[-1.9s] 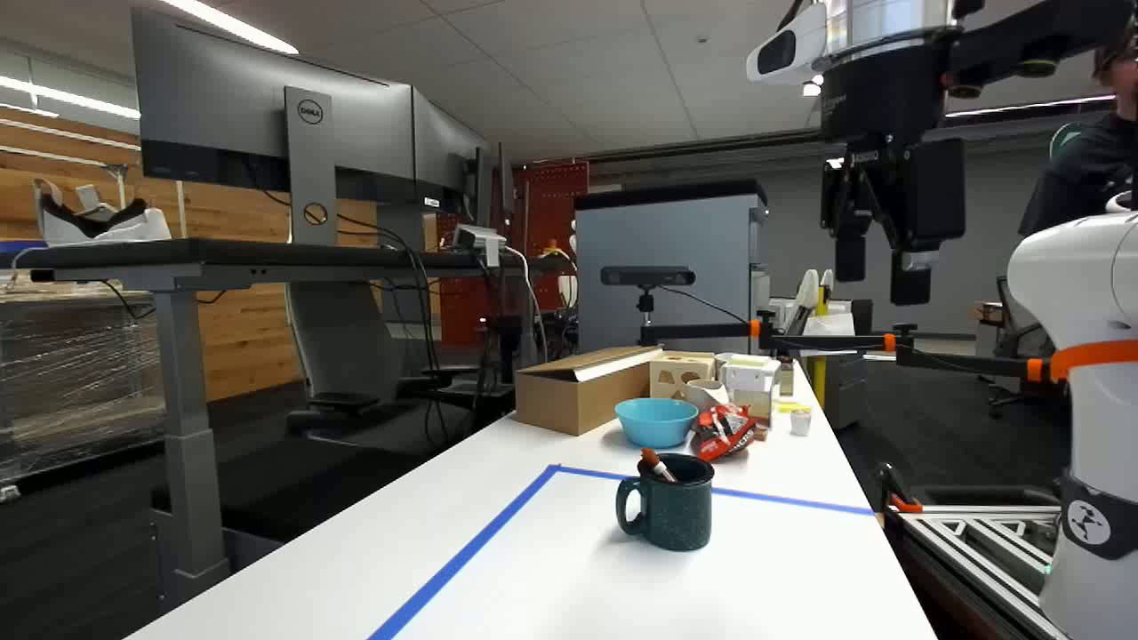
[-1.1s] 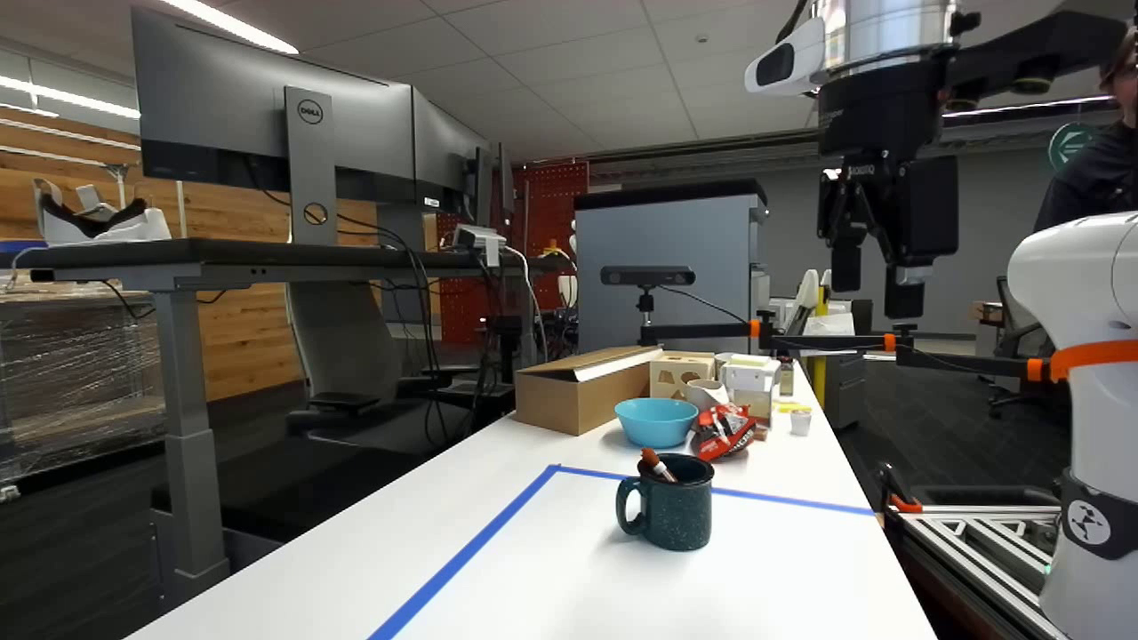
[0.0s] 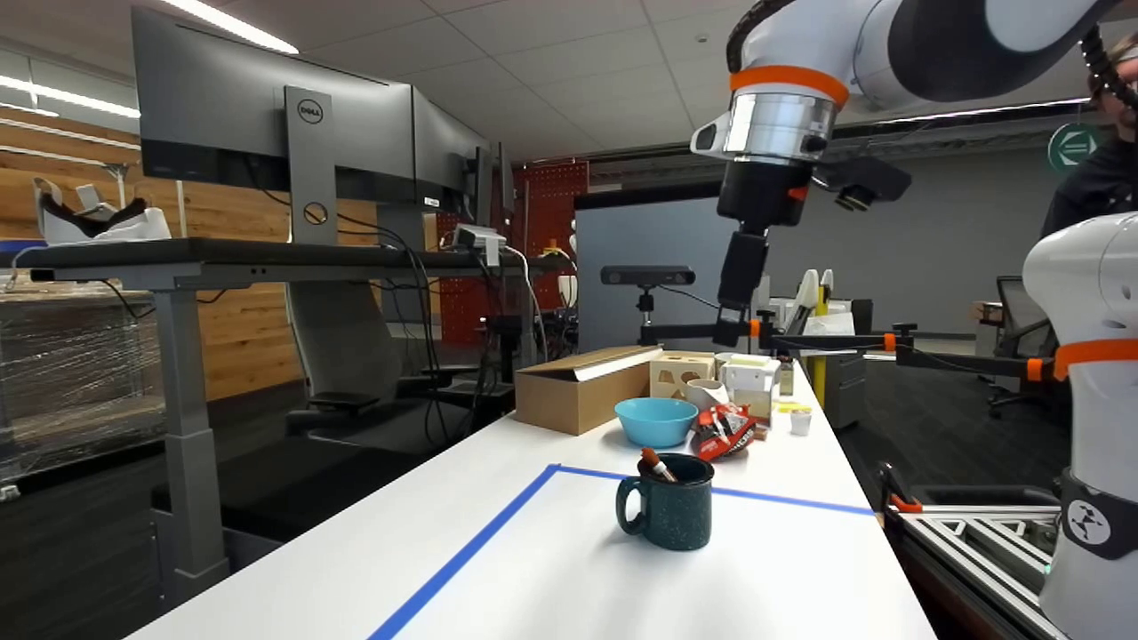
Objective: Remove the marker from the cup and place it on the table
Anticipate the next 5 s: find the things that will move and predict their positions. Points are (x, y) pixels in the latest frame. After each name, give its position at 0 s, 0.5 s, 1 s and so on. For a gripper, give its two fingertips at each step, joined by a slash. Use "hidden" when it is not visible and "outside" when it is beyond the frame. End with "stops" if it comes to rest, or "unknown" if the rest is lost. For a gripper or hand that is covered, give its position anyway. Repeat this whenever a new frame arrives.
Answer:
gripper: (730, 324)/(724, 345) (698, 332)/(677, 347) (685, 358)/(660, 374) (680, 382)/(658, 402) (670, 410)/(652, 437) (675, 439)/(660, 465) (677, 455)/(664, 476) stops

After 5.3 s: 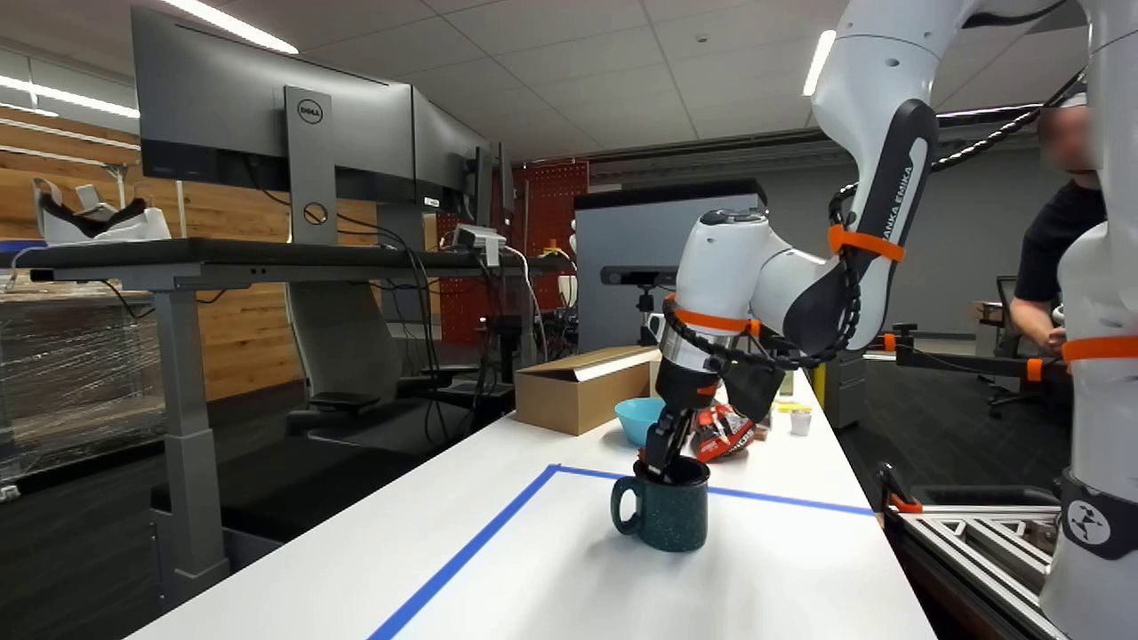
Expo marker with red-brown cap: (669, 485) (665, 487) (665, 485) (663, 453) (633, 428) (615, 489) (596, 550) (580, 600) (572, 607) (581, 585) (592, 558)
gripper: (667, 464)/(654, 484) (650, 478)/(645, 484) (650, 474)/(645, 481) (649, 437)/(644, 443) (621, 412)/(616, 418) (623, 480)/(618, 489) (588, 541)/(582, 554) (556, 584)/(549, 598) (546, 582)/(525, 623) (543, 542)/(502, 605) (579, 473)/(534, 522)

